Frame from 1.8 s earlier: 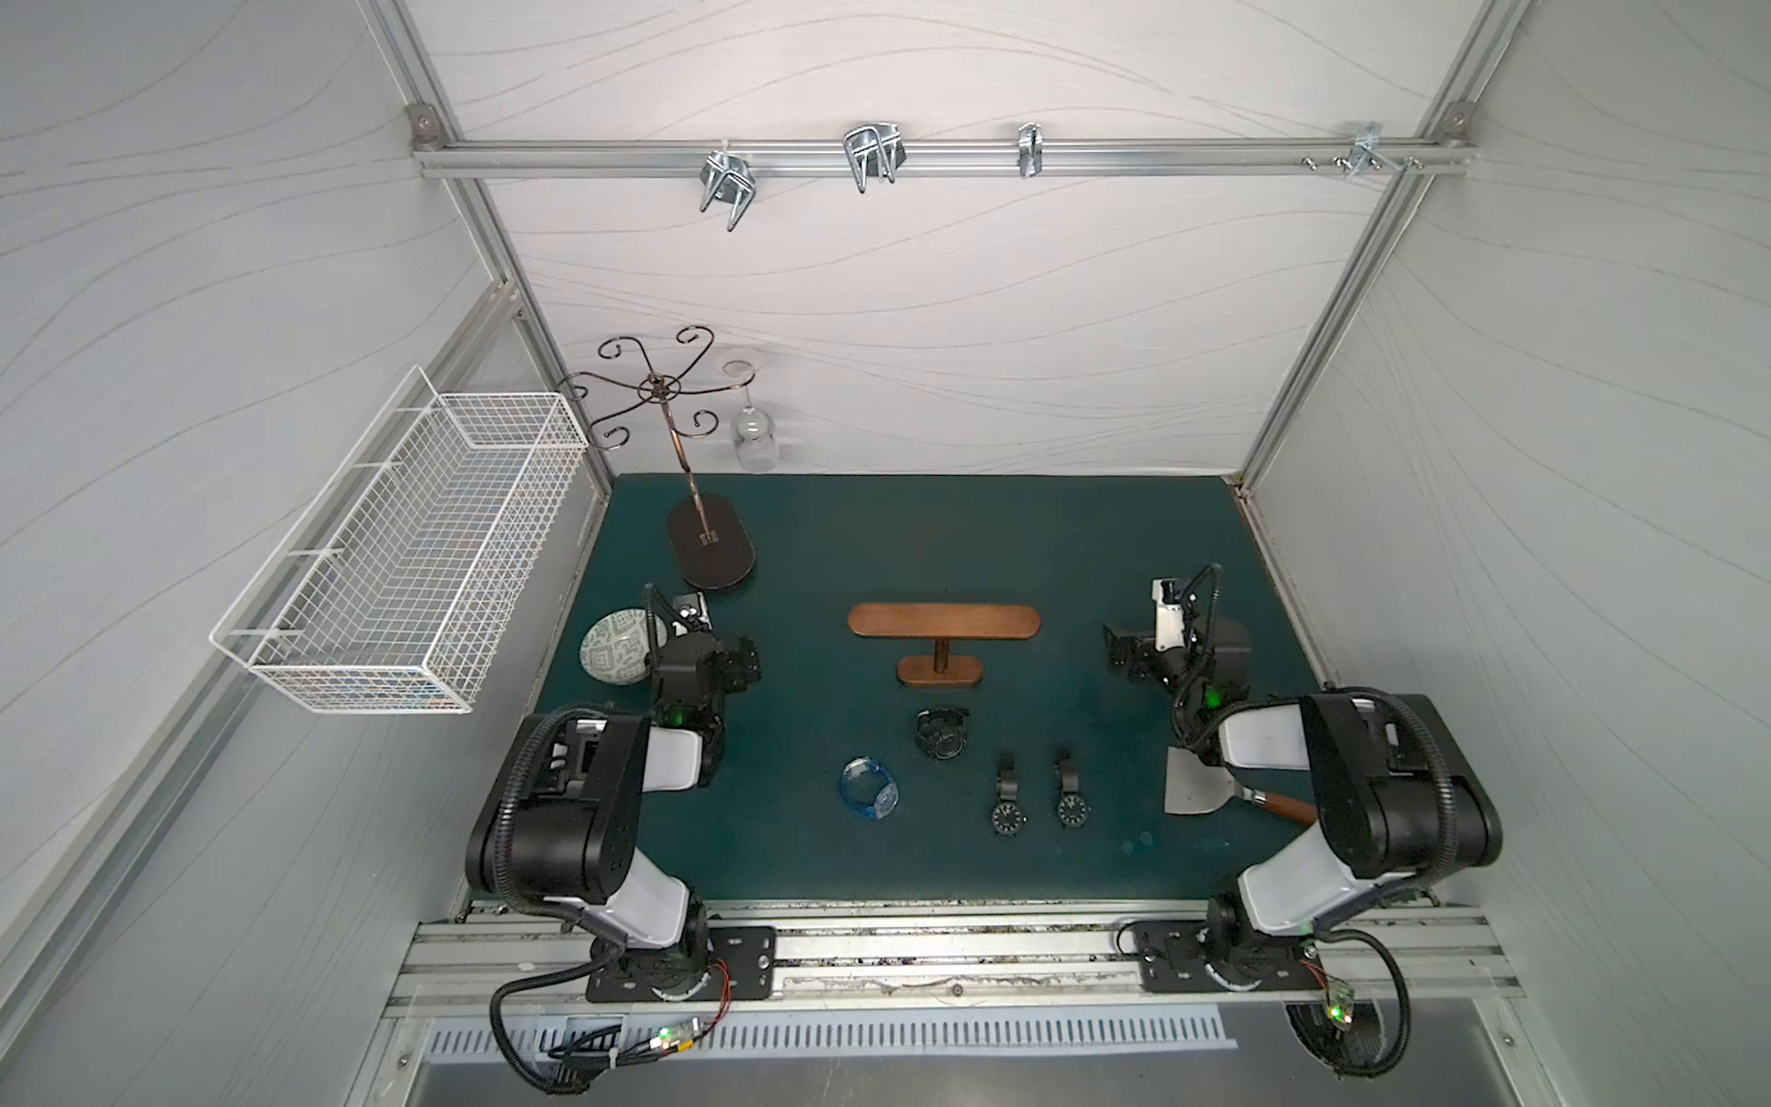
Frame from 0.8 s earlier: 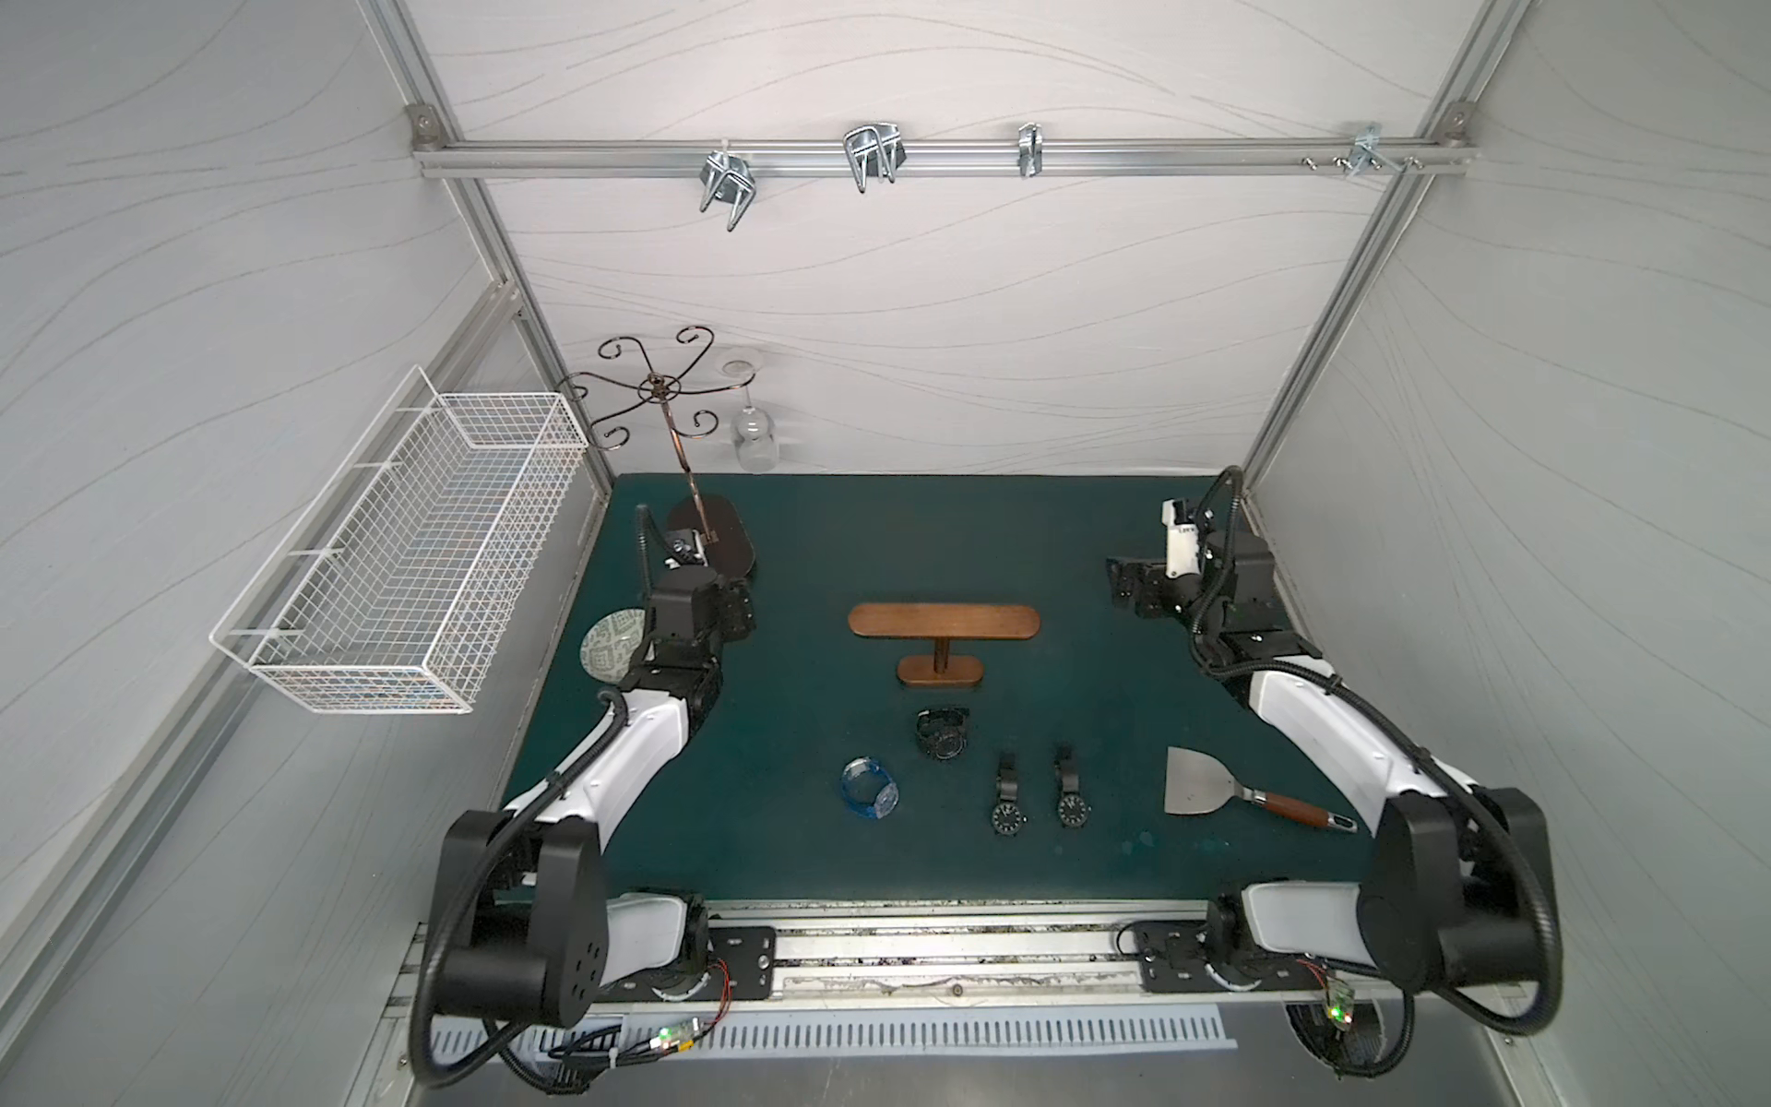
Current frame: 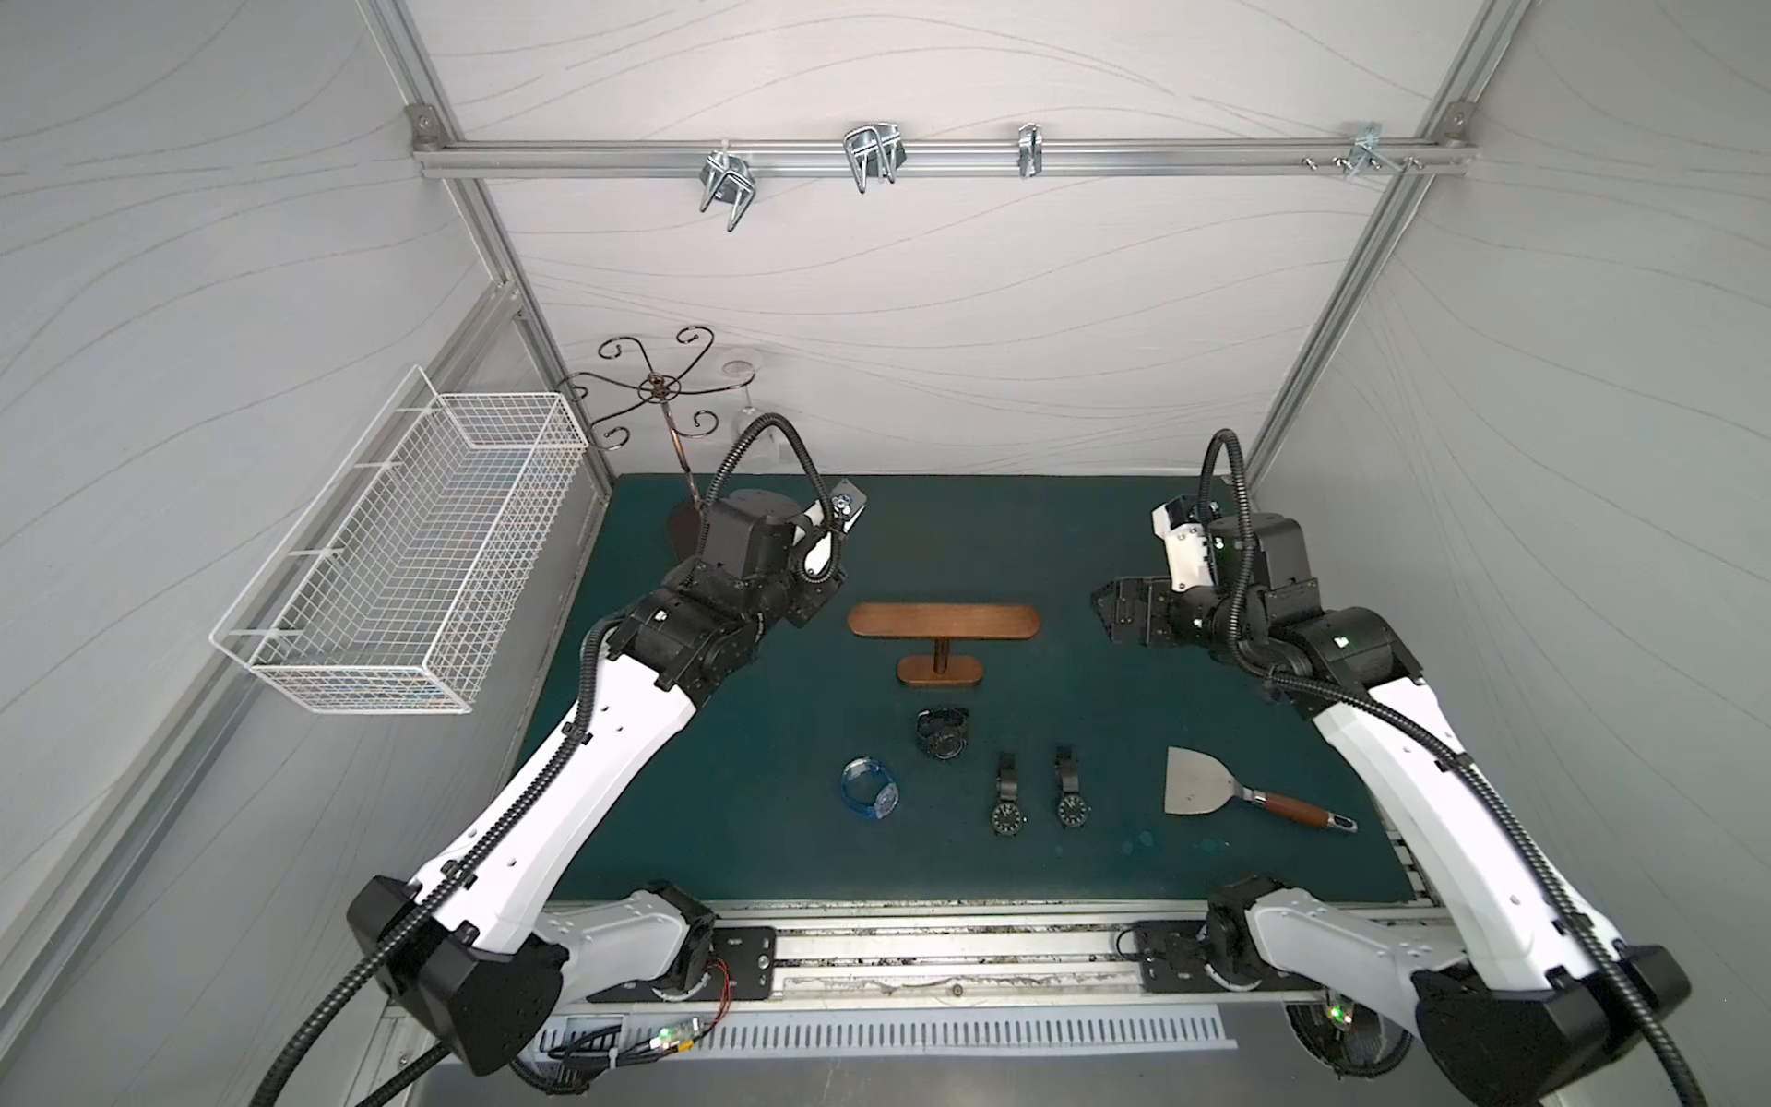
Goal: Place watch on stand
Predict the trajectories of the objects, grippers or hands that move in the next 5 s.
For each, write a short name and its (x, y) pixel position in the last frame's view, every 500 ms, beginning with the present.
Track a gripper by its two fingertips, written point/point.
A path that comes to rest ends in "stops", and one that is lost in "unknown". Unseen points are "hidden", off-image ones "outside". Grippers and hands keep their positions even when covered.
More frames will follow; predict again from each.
left gripper: (830, 587)/(805, 620) (821, 619)/(801, 654) (852, 630)/(845, 671) (870, 623)/(866, 666) (881, 616)/(878, 661) (884, 612)/(881, 659) (885, 612)/(883, 659) (886, 613)/(884, 657) (887, 616)/(885, 652) (883, 610)/(881, 646) (878, 604)/(878, 640)
right gripper: (1093, 592)/(1101, 628) (1097, 621)/(1107, 661) (1100, 664)/(1111, 704) (1093, 674)/(1105, 713) (1085, 673)/(1099, 711) (1085, 673)/(1099, 711) (1085, 673)/(1099, 711) (1084, 675)/(1098, 715) (1080, 690)/(1094, 731) (1071, 733)/(1082, 776) (1062, 777)/(1070, 821)

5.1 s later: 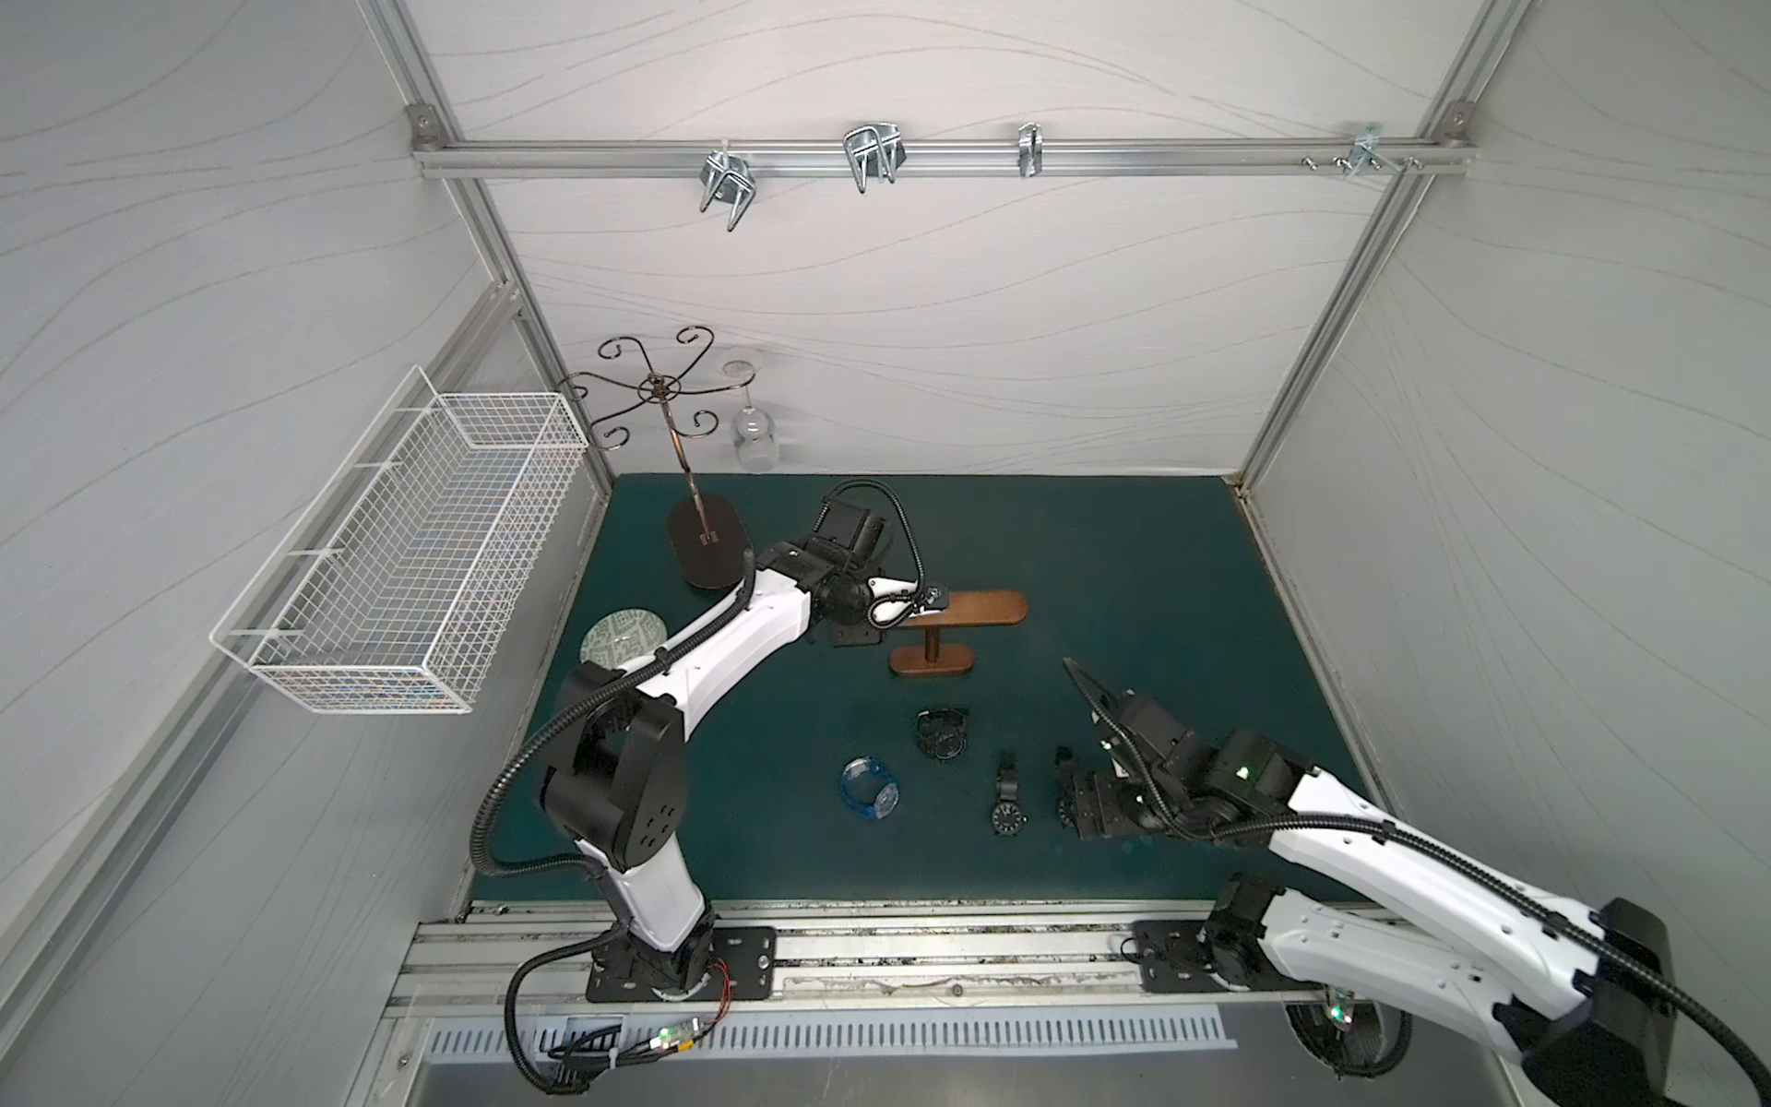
black watch with round dial: (1068, 792) (1068, 792) (1068, 792) (1068, 792) (1068, 792) hidden hidden hidden (1061, 764) (1064, 709) (1054, 658)
right gripper: (1060, 786)/(1068, 830) (1055, 779)/(1061, 835) (1052, 778)/(1060, 838) (1052, 780)/(1060, 839) (1049, 780)/(1060, 839) (1047, 786)/(1060, 839) (1046, 792)/(1060, 839) (1046, 783)/(1060, 828) (1051, 755)/(1064, 798) (1061, 695)/(1072, 736) (1051, 642)/(1062, 682)

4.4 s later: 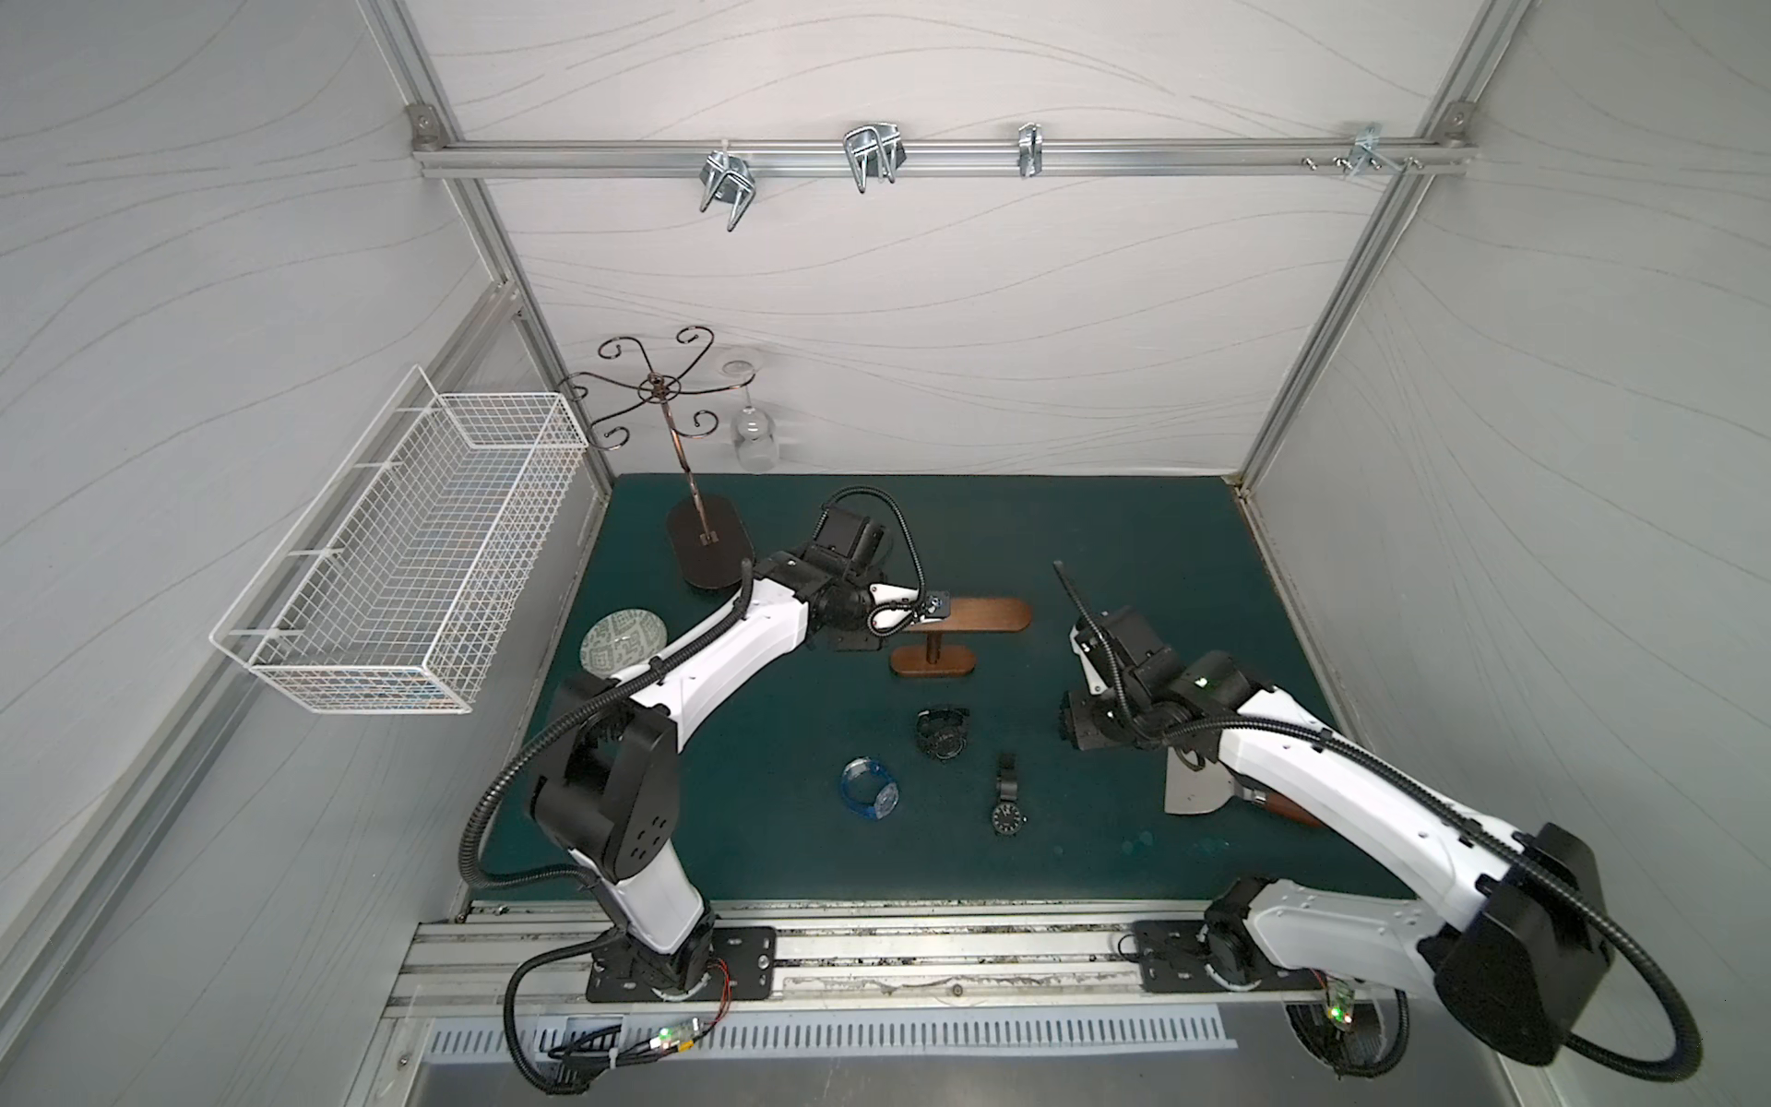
black watch with round dial: (1065, 720) (1056, 669) (1043, 628) (1029, 627) (1014, 623) (999, 621) (983, 619) (969, 618) stops
right gripper: (1063, 706)/(1074, 747) (1053, 653)/(1064, 692) (1040, 612)/(1052, 653) (1025, 609)/(1038, 652) (1009, 604)/(1023, 648) (993, 602)/(1007, 644) (978, 600)/(992, 641) (964, 599)/(977, 640) stops

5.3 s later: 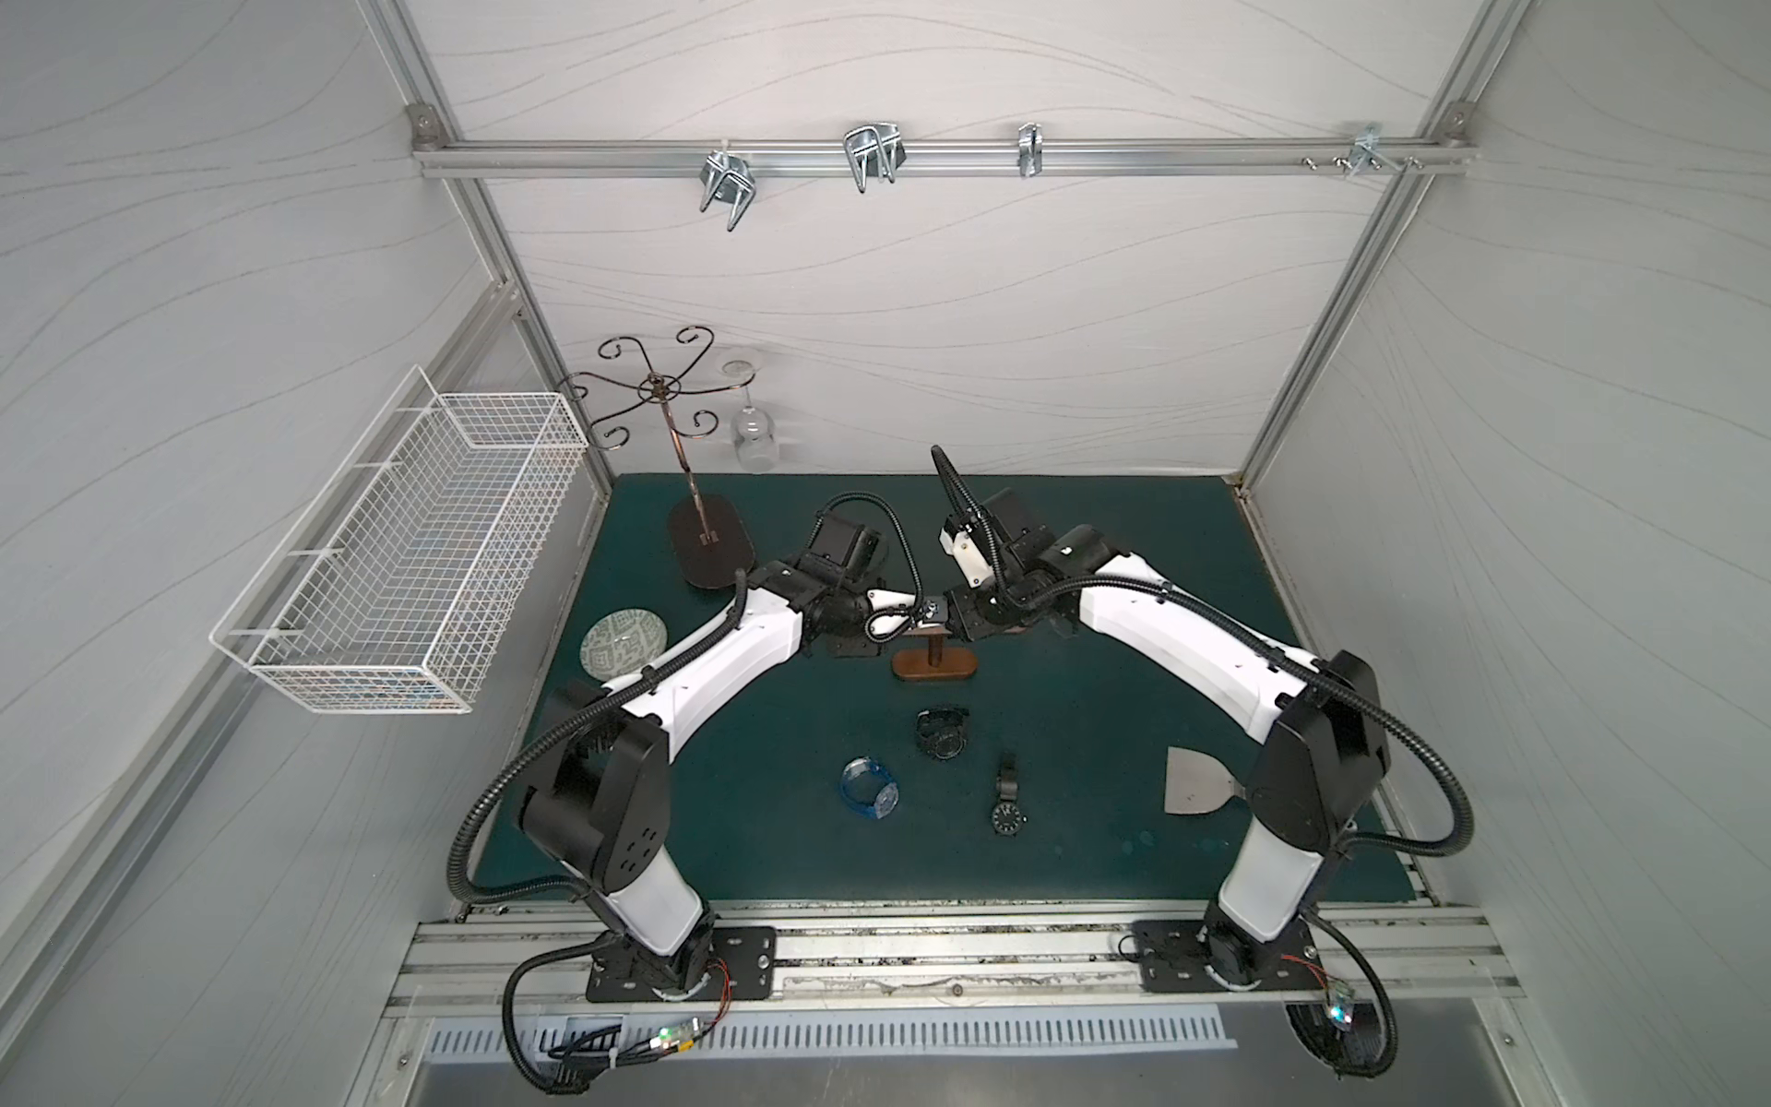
left gripper: (877, 614)/(877, 650) (877, 614)/(877, 650) (877, 614)/(877, 650) (876, 614)/(876, 650) (875, 614)/(875, 650) (877, 614)/(877, 650) (880, 619)/(880, 657) (880, 611)/(880, 650) (880, 604)/(880, 652) (870, 628)/(860, 676) (854, 668)/(831, 710)
right gripper: (949, 595)/(966, 637) (949, 595)/(966, 637) (952, 592)/(966, 634) (951, 591)/(965, 634) (953, 586)/(967, 631) (963, 578)/(977, 625) (986, 592)/(1000, 642) (995, 591)/(1009, 640) (996, 592)/(1010, 642) (1006, 597)/(1020, 646) (1023, 604)/(1036, 652)

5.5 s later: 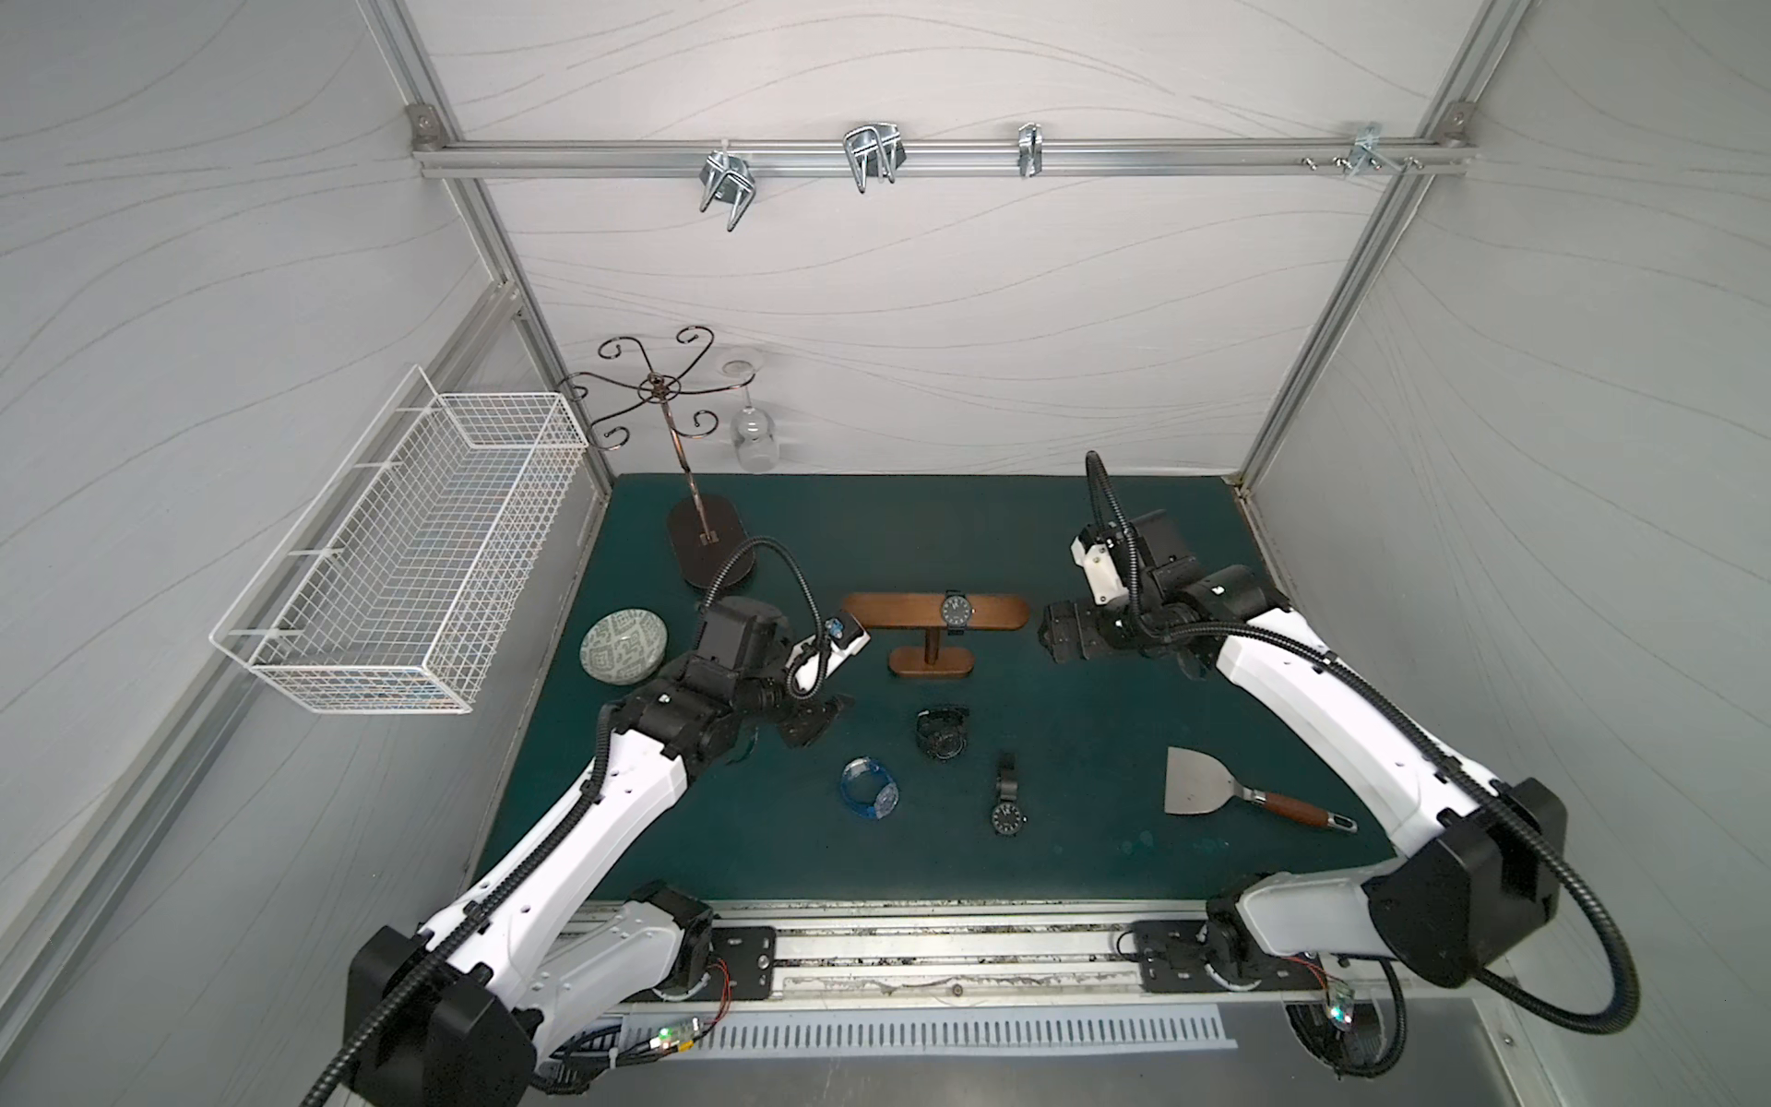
translucent blue watch: (869, 789) (869, 789) (894, 769) stops
left gripper: (838, 708)/(802, 744) (888, 758)/(866, 794) (921, 753)/(899, 792) (904, 752)/(874, 786) (879, 736)/(852, 772) (880, 723)/(855, 759) (910, 727)/(885, 761) (936, 721)/(918, 752) (950, 717)/(935, 748) (954, 717)/(940, 747) (966, 714)/(958, 747)
right gripper: (1040, 612)/(1052, 659) (1054, 667)/(1065, 714) (1029, 761)/(1040, 805) (1028, 758)/(1042, 804) (1020, 781)/(1034, 823) (1014, 784)/(1028, 828) (1006, 786)/(1020, 830) stops

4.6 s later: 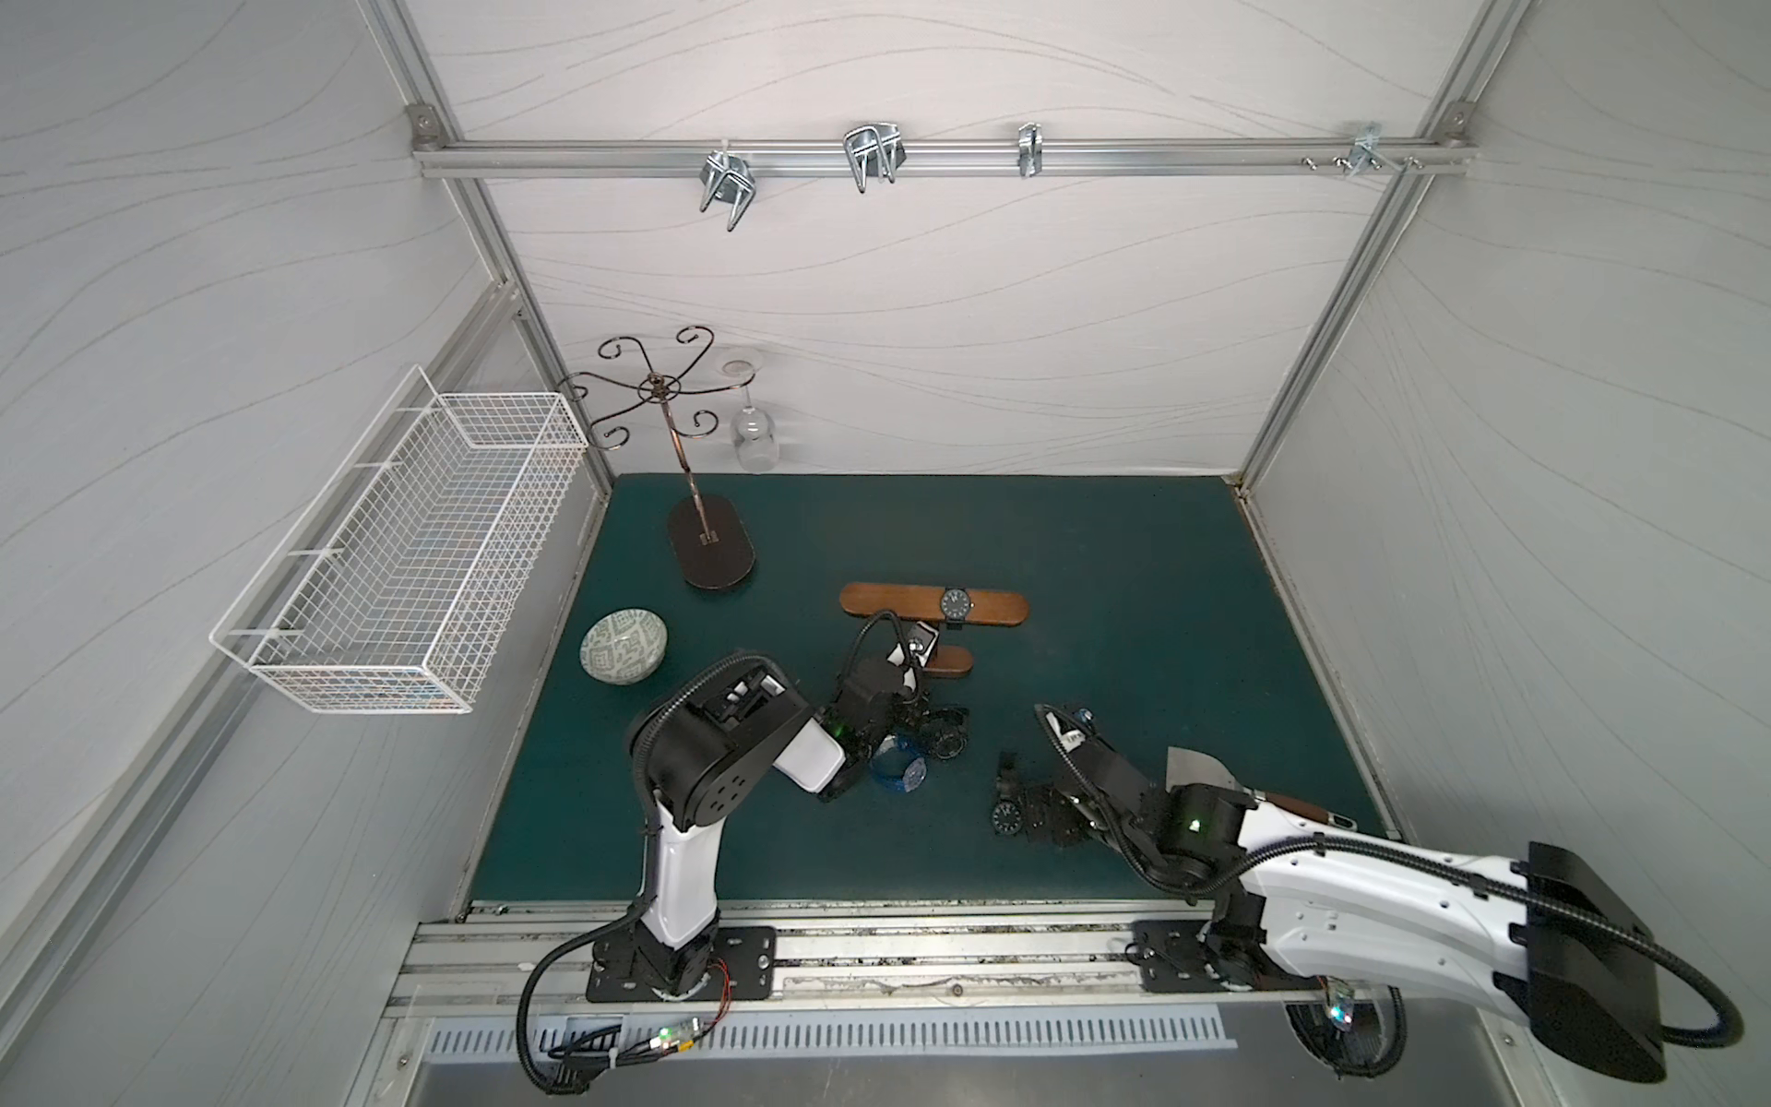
right gripper: (1015, 792)/(1027, 839) (1001, 793)/(1014, 838) (988, 802)/(1011, 842) (976, 816)/(1008, 843) (973, 822)/(1011, 841) stops

